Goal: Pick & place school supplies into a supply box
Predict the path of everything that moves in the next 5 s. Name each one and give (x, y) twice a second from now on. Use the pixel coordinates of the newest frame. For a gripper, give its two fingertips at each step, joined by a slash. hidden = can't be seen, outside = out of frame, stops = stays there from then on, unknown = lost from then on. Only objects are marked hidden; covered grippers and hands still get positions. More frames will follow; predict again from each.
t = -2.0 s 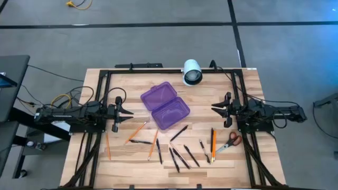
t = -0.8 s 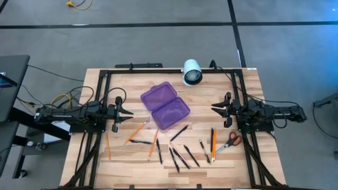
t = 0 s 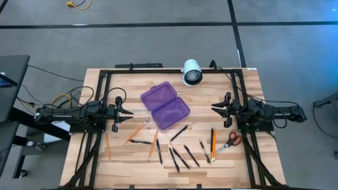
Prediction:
robot's left gripper: (134, 114)/(134, 117) (134, 114)/(134, 117) (134, 114)/(134, 117) (132, 123)/(131, 126) (125, 127)/(123, 130) (129, 108)/(129, 111) (135, 109)/(135, 112) (146, 98)/(146, 101) (142, 115)/(143, 117) (140, 121)/(141, 124) (139, 121)/(142, 128)
robot's right gripper: (211, 108)/(211, 106) (211, 108)/(211, 106) (211, 108)/(211, 105) (212, 108)/(212, 105) (216, 102)/(216, 99) (214, 102)/(214, 99) (213, 101)/(213, 98) (208, 101)/(209, 98) (205, 99)/(205, 96) (203, 104)/(204, 101) (203, 106)/(203, 103)

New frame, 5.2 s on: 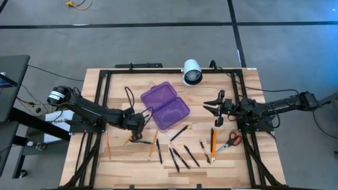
orange pencil: (136, 132) (136, 132) (136, 132) (135, 131) (132, 129) (142, 123) (158, 115) (168, 111) stops
robot's left gripper: (139, 122)/(141, 129) (138, 125)/(140, 131) (136, 129)/(138, 132) (137, 130)/(138, 130) (135, 127)/(135, 127) (149, 120)/(149, 120) (172, 105)/(172, 105) (170, 107)/(170, 108) (170, 107)/(171, 112) (165, 114)/(165, 120) (153, 121)/(154, 127)
robot's right gripper: (203, 106)/(203, 103) (203, 106)/(203, 103) (203, 106)/(203, 103) (203, 107)/(203, 104) (203, 107)/(203, 104) (203, 107)/(203, 104) (203, 107)/(203, 104) (202, 107)/(203, 104) (200, 118)/(200, 115) (194, 131)/(194, 128) (183, 132)/(182, 129)

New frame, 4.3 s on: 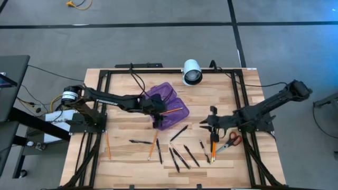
black pen: (179, 133) (179, 133) (179, 133) (179, 133) (181, 133) hidden hidden hidden (171, 108) stops
robot's left gripper: (167, 110)/(167, 116) (158, 119)/(158, 125) (149, 125)/(151, 132) (145, 133)/(146, 140) (143, 134)/(145, 140) (143, 133)/(145, 140) (144, 134)/(145, 140) (142, 135)/(144, 141) (141, 138)/(142, 145) stops
robot's right gripper: (199, 127)/(199, 124) (186, 131)/(185, 128) (181, 134)/(181, 131) (180, 134)/(179, 131) (185, 136)/(185, 136) (185, 133)/(185, 133) (174, 113)/(174, 113) (172, 111)/(172, 108) (177, 120)/(175, 115) (186, 129)/(185, 125) (192, 131)/(191, 127)

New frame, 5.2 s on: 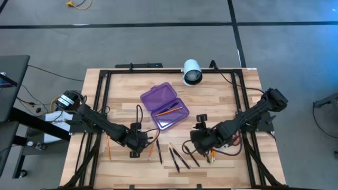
black pen: (140, 142) (142, 141) (143, 140) (143, 139) (143, 138) (150, 132) (163, 119) (171, 111) (171, 112) (171, 113) (170, 115)
robot's left gripper: (143, 139)/(143, 145) (143, 141)/(143, 145) (141, 141)/(141, 142) (141, 138)/(141, 139) (140, 131)/(140, 131) (152, 122)/(152, 123) (166, 108)/(167, 108) (171, 109)/(171, 110) (170, 108)/(171, 111) (168, 110)/(168, 115) (165, 114)/(165, 119)
robot's right gripper: (194, 133)/(194, 128) (197, 135)/(198, 130) (199, 134)/(200, 129) (198, 131)/(199, 127) (197, 129)/(199, 125) (197, 129)/(198, 125) (197, 128)/(198, 124) (197, 127)/(199, 123) (197, 127)/(199, 123) (200, 136)/(201, 132) (202, 145)/(205, 142)

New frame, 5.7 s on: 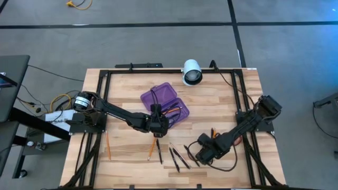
robot's left gripper: (165, 115)/(165, 120) (165, 115)/(165, 120) (161, 115)/(161, 119) (158, 116)/(158, 120) (158, 116)/(158, 121) (151, 119)/(152, 123) (142, 129)/(144, 133) (139, 134)/(141, 139) (136, 135)/(139, 140) (121, 133)/(125, 137) (110, 140)/(115, 143)
robot's right gripper: (204, 152)/(208, 148) (204, 150)/(207, 147) (193, 142)/(194, 141) (190, 137)/(190, 136) (189, 137)/(189, 136) (181, 122)/(182, 121) (171, 108)/(171, 107) (169, 111)/(169, 110) (170, 112)/(170, 108) (168, 118)/(168, 111) (168, 122)/(167, 116)

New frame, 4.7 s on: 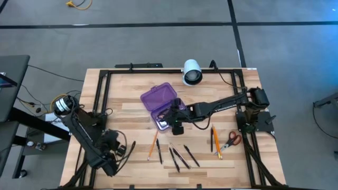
orange pencil: hidden (108, 146) (108, 146) (108, 146) (108, 146) (109, 146) (110, 145) hidden (136, 150) stops
robot's left gripper: (111, 136)/(115, 139) (110, 140)/(114, 143) (106, 143)/(111, 145) (106, 144)/(110, 146) (108, 144)/(113, 147) (107, 147)/(112, 149) (110, 148)/(113, 150) (122, 151)/(124, 153) (124, 150)/(126, 153) (132, 141)/(134, 145) (139, 143)/(139, 147)
robot's right gripper: (168, 120)/(168, 114) (168, 126)/(166, 120) (167, 130)/(165, 124) (168, 130)/(166, 125) (168, 130)/(167, 125) (168, 130)/(167, 125) (169, 131)/(168, 126) (169, 131)/(168, 126) (169, 131)/(168, 126) (168, 135)/(166, 130) (170, 135)/(168, 131)

